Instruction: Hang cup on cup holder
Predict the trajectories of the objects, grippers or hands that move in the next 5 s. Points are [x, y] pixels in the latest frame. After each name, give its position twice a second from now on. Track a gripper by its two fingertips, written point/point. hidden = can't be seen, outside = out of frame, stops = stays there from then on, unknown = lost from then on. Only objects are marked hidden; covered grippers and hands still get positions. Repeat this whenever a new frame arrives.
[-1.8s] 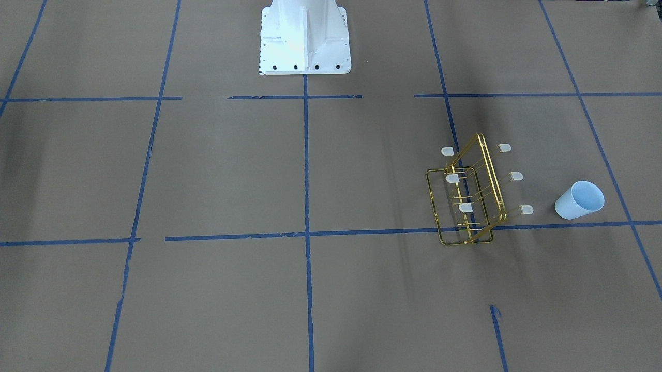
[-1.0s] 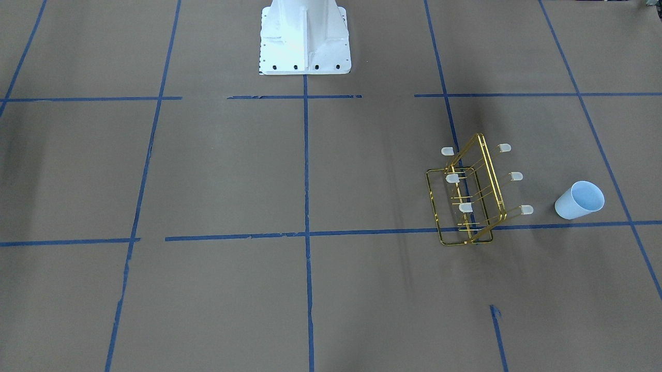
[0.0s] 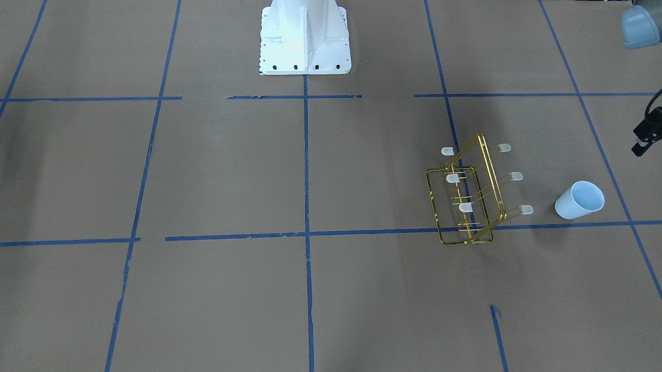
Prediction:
robot's left gripper: outside/[636, 153] [659, 150]/[617, 155] [631, 152]/[593, 159] [613, 158]/[578, 167] [601, 164]/[571, 175] [585, 166]/[559, 178] [594, 169]/[569, 181] [593, 176]/[567, 189] [591, 184]/[564, 198] [584, 191]/[558, 204] [583, 193]/[557, 206]

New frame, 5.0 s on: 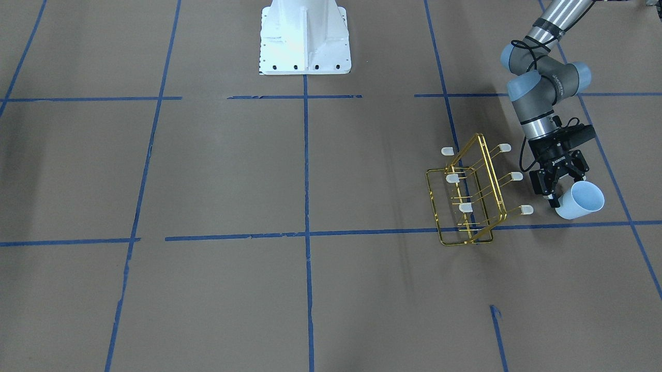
light blue cup: [579, 200] [581, 200] [582, 200] [582, 200] [583, 199] [584, 199] [591, 200] [607, 203] [617, 184] [623, 159] [627, 136]
robot's left gripper: [583, 193]/[557, 206] [586, 192]/[560, 207] [587, 193]/[561, 207] [587, 194]/[562, 208] [590, 196]/[565, 210] [594, 197]/[569, 213] [594, 203]/[576, 215] [613, 207]/[594, 219] [612, 196]/[595, 203] [618, 172]/[611, 169] [613, 153]/[626, 139]

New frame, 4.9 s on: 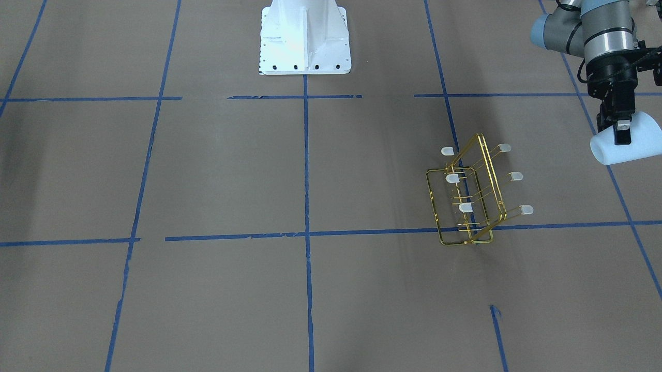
light blue cup: [628, 139] [625, 125] [621, 114] [612, 113] [603, 112] [576, 115] [549, 118] [534, 118] [526, 121] [522, 123] [525, 127]
robot's left gripper: [614, 158]/[622, 147] [604, 142]/[631, 125] [600, 122]/[639, 106] [598, 116]/[643, 106] [585, 115]/[628, 113] [564, 112]/[603, 113] [535, 120]/[568, 122] [522, 119]/[553, 122] [510, 122]/[542, 125] [512, 126]/[543, 128] [515, 129]/[547, 131]

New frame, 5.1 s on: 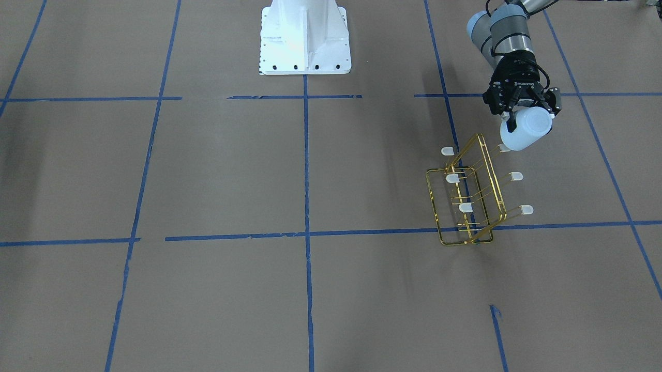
light blue cup: [526, 128] [520, 137] [516, 144] [512, 146] [504, 150] [496, 154] stops
robot's left gripper: [514, 131]/[546, 132] [506, 143]/[538, 143] [505, 147]/[536, 147] [502, 147]/[534, 148] [496, 140]/[540, 142] [505, 129]/[553, 130] [515, 127]/[566, 121] [519, 124]/[567, 108] [534, 130]/[572, 103] [574, 141]/[598, 109] [631, 166]/[639, 142]

